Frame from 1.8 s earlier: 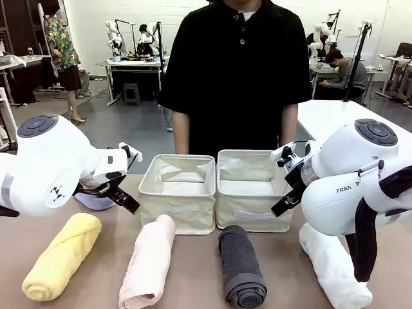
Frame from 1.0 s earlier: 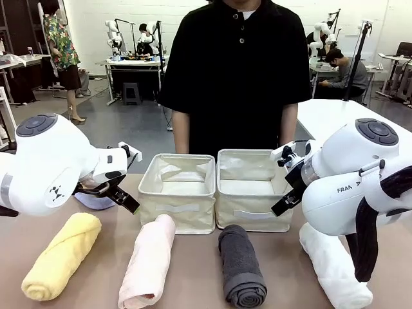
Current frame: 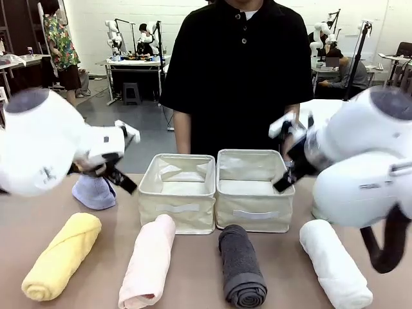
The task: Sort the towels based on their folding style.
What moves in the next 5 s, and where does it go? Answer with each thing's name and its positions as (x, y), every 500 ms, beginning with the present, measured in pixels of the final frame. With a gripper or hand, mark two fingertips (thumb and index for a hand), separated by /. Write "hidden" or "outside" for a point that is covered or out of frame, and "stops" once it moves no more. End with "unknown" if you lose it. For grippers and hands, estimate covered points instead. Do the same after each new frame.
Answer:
yellow rolled towel: (63, 256) (63, 256) (63, 256) (63, 256) (63, 256) (63, 256) (63, 256) (63, 256) (61, 256) (128, 220) (212, 176)
hand on the left: outside outside outside outside outside (199, 162)/(192, 174) (190, 132)/(188, 145) (98, 222)/(64, 231) (81, 253)/(41, 256) (132, 224)/(119, 226) (200, 179)/(222, 183)
robot's left gripper: (135, 196)/(115, 182) (122, 116)/(94, 95) (123, 105)/(94, 83) (114, 106)/(96, 95) outside/(16, 97) outside outside stops
robot's right gripper: (298, 174)/(276, 192) (326, 90)/(294, 114) (327, 91)/(294, 115) (343, 96)/(321, 106) outside outside outside outside stops

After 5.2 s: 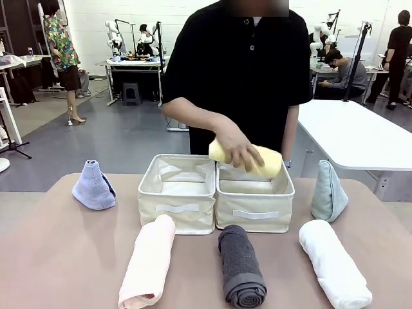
yellow rolled towel: (246, 158) (250, 174) (248, 180) stops
blue triangle-folded towel: (94, 188) (94, 188) (94, 188) (94, 188) (94, 188) (94, 188) (94, 188) (94, 188) (94, 188) (94, 188) (55, 169)
hand on the left: (228, 161)/(263, 165) (235, 181)/(265, 185) (234, 189)/(263, 192) (217, 156)/(219, 161) outside outside outside outside (196, 160)/(187, 171) (195, 154)/(186, 166) (182, 211)/(157, 226)
robot's left gripper: outside (62, 119)/(39, 118) (86, 138)/(59, 135) (87, 135)/(60, 132) (98, 147)/(68, 148) (108, 161)/(77, 165) (110, 169)/(80, 173) (101, 178)/(90, 179) (97, 177)/(94, 178) (97, 177)/(93, 178) (55, 156)/(48, 155)

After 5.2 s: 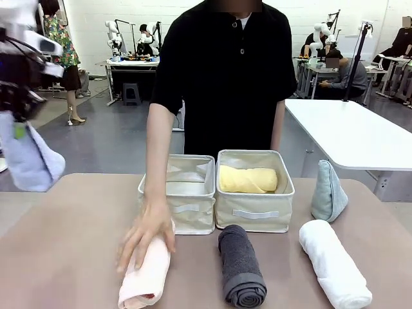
pink rolled towel: (149, 263) (147, 262) (182, 203) (246, 162) (250, 182) (251, 189) stops
blue triangle-folded towel: (30, 156) (18, 158) (23, 157) (37, 150) (76, 142) (107, 142) (116, 141) (125, 139) (142, 142) (162, 151) (172, 165)
hand on the left: (173, 251)/(138, 268) (167, 262)/(133, 285) (195, 197)/(182, 201) (249, 157)/(269, 158) (261, 176)/(278, 184) (263, 173)/(274, 181) outside outside outside outside outside
robot's left gripper: (18, 138)/(11, 137) outside outside (1, 134)/outside (59, 120)/(58, 117) (100, 110)/(103, 108) (109, 108)/(112, 106) (110, 108)/(113, 106) (130, 111)/(133, 109) (152, 124)/(155, 122) (164, 140)/(166, 139)

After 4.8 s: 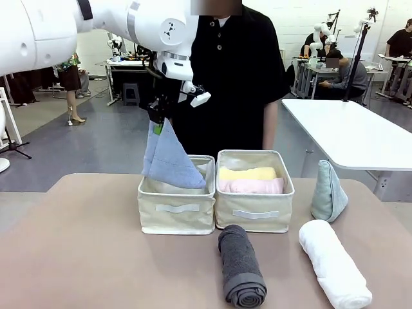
dark gray rolled towel: (241, 267) (241, 267) (241, 267) (241, 267) (240, 267) (249, 259) (251, 159) (251, 180) hidden hidden hidden
blue triangle-folded towel: (169, 160) (176, 172) (174, 181) (170, 185) (167, 190) stops
hand on the right: outside outside (264, 135)/(266, 143) (239, 189)/(251, 209) (214, 243)/(236, 276) (236, 236)/(252, 268) (260, 145)/(255, 160) (252, 165)/(238, 176) (252, 155)/(247, 164) (251, 145)/(255, 151) outside
robot's left gripper: (159, 134)/(161, 132) (168, 148)/(171, 147) (166, 163)/(168, 161) (161, 169)/(163, 167) (160, 184)/(162, 183) (154, 188)/(165, 181) (156, 188)/(165, 182) (154, 179)/(165, 171) (97, 111)/(107, 98) (59, 136)/(72, 122) (59, 136)/(72, 121)

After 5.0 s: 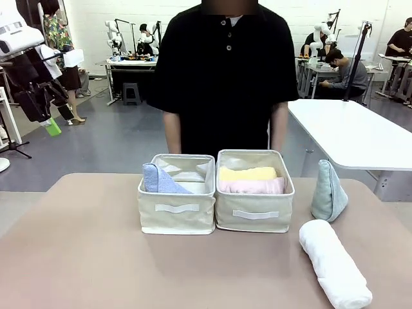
white rolled towel: (334, 265) (334, 265) (334, 265) (328, 257) (318, 244) (308, 232) (298, 219) (288, 206) (277, 194) (267, 181) (257, 169)
robot's left gripper: (59, 136)/(72, 121) (58, 131)/(70, 117) (9, 101)/(20, 89) outside outside outside stops
robot's right gripper: outside outside outside outside outside outside (397, 127)/(394, 141) outside outside outside outside

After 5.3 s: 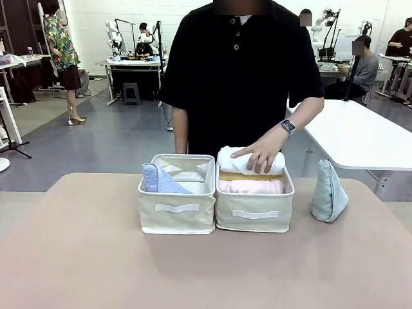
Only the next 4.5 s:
hand on the right: (247, 150)/(232, 156) (250, 140)/(241, 148) (254, 131)/(249, 141) outside outside outside outside outside outside outside
robot's right gripper: outside outside outside/(378, 147) (395, 173)/(356, 171) (399, 168)/(359, 168) (374, 162)/(335, 157) (342, 169)/(309, 160) (340, 170)/(308, 161) (342, 171)/(310, 162) (337, 182)/(311, 174)

